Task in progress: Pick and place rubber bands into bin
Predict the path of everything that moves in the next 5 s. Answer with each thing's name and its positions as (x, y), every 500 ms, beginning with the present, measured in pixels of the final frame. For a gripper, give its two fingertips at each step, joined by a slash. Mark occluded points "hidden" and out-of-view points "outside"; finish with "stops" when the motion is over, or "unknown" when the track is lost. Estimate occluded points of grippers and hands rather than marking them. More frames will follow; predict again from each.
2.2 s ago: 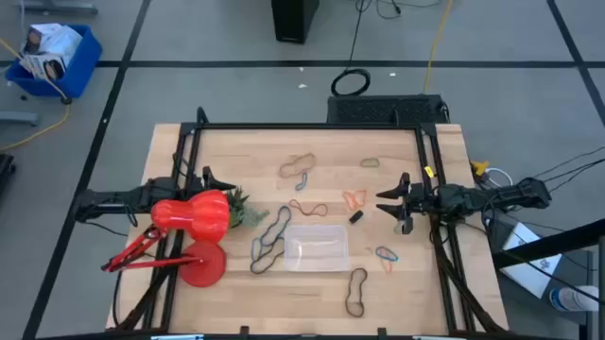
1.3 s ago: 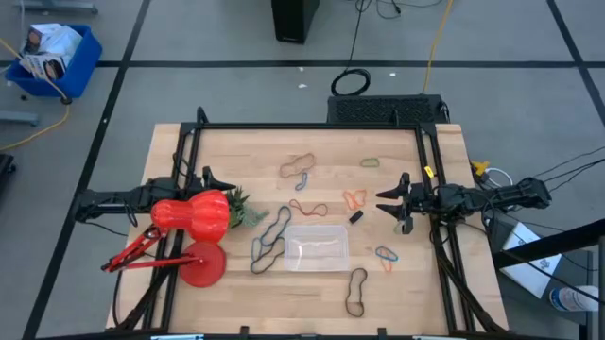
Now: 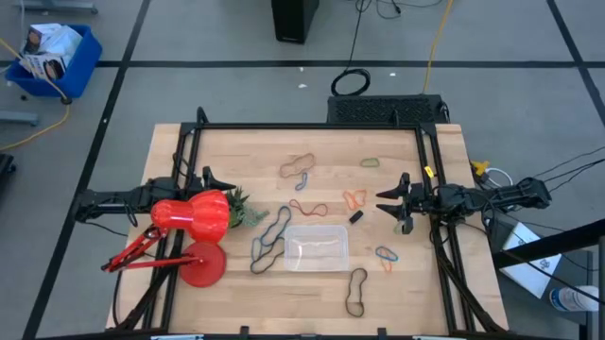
black rubber band: (356, 293) (356, 293) (356, 293) (356, 293) (356, 293) (356, 293) (356, 293) (356, 293) (357, 293) (353, 276) (341, 233)
robot's right gripper: (375, 206)/(375, 197) (375, 206)/(375, 197) (375, 207)/(375, 198) (375, 206)/(375, 198) (374, 206)/(374, 196) (362, 237)/(359, 227) (356, 273)/(354, 263) (358, 273)/(357, 264) (359, 267)/(359, 267) (358, 262)/(358, 262) (347, 205)/(347, 205)

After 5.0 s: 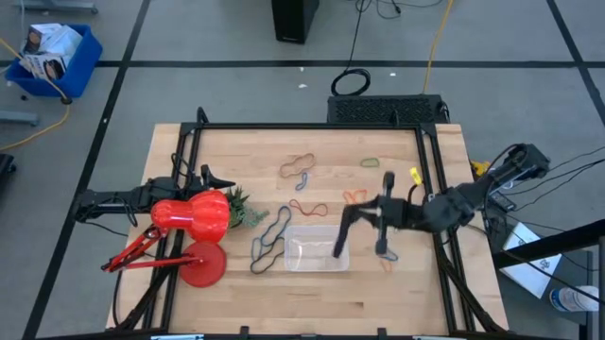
black rubber band: (341, 233) (324, 218) (304, 245) (309, 251) (307, 254) stops
robot's left gripper: (237, 185)/(237, 198) (237, 185)/(237, 198) (237, 185)/(237, 198) (237, 186)/(237, 198) (237, 186)/(237, 198) (237, 186)/(237, 198) (236, 186)/(235, 198) (242, 183)/(241, 196) (253, 198)/(253, 212) (261, 214)/(259, 227) (265, 222)/(262, 235)
robot's right gripper: (347, 205)/(347, 205) (314, 203)/(314, 203) (301, 232)/(301, 232) (307, 244)/(307, 243) (307, 248)/(307, 246) (308, 249)/(308, 239) (341, 229)/(340, 219) (359, 223)/(357, 213) (365, 224)/(362, 215) stops

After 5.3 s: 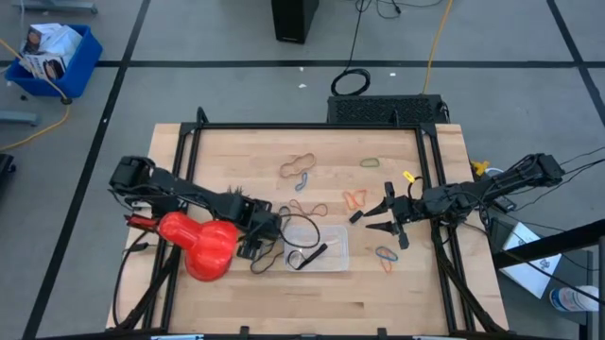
large teal rubber band: (276, 227) (276, 227) (276, 227) (279, 226) (283, 224) (287, 223) (305, 219) (304, 236) (309, 247) (315, 245) (320, 247)
robot's left gripper: (266, 231)/(261, 243) (268, 237)/(264, 249) (268, 241)/(265, 248) (267, 245)/(267, 245) (269, 235)/(269, 236) (289, 228)/(289, 229) (308, 222)/(308, 222) (307, 235)/(307, 235) (312, 250)/(312, 250) stops

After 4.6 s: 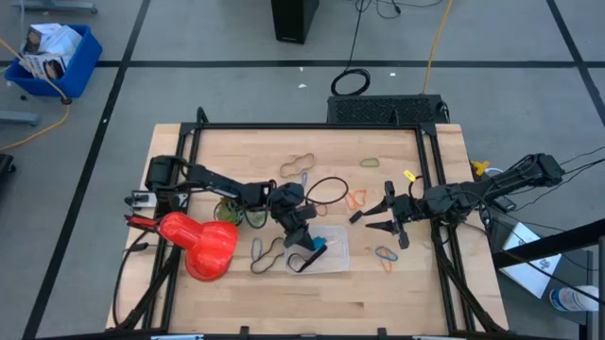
large teal rubber band: (317, 245) (321, 249) (325, 254) stops
robot's left gripper: (314, 250)/(314, 251) (316, 248)/(316, 249) (319, 241)/(319, 242) (310, 229)/(309, 231) (271, 222)/(271, 224) (268, 230)/(268, 233) (269, 231)/(269, 234) (271, 229)/(271, 231) (271, 226)/(271, 237) (273, 227)/(275, 240) (272, 232)/(274, 245)

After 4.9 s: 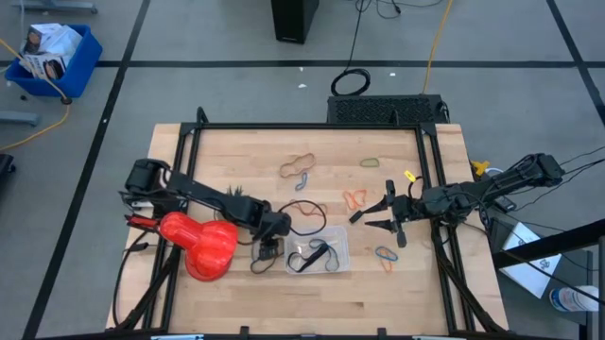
black rubber band: (268, 256) (267, 256) (267, 256) (280, 212) (293, 229) (301, 241) (305, 249) (306, 251) (308, 252) stops
robot's left gripper: (273, 232)/(275, 245) (273, 235)/(273, 240) (275, 240)/(275, 240) (284, 209)/(284, 210) (299, 226)/(299, 226) (306, 241)/(306, 241) (309, 246)/(309, 246) (309, 246)/(309, 246) (310, 243)/(310, 245) (314, 239)/(312, 246) (279, 219)/(280, 229)

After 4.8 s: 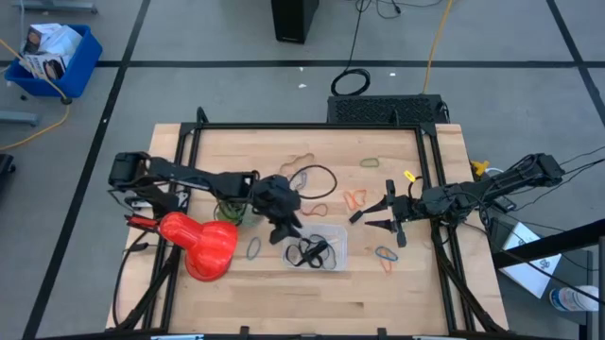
small light blue rubber band: (253, 248) (253, 248) (253, 248) (253, 248) (253, 248) (253, 248) (253, 248) (256, 249) (266, 250) (280, 250) (294, 246)
robot's left gripper: (299, 227)/(299, 236) (268, 223)/(268, 233) (264, 232)/(260, 242) (261, 230)/(258, 241) (260, 234)/(257, 245) (263, 234)/(261, 245) (261, 236)/(257, 247) (260, 241)/(260, 241) (271, 254)/(271, 254) (289, 243)/(289, 243) (299, 233)/(299, 233)

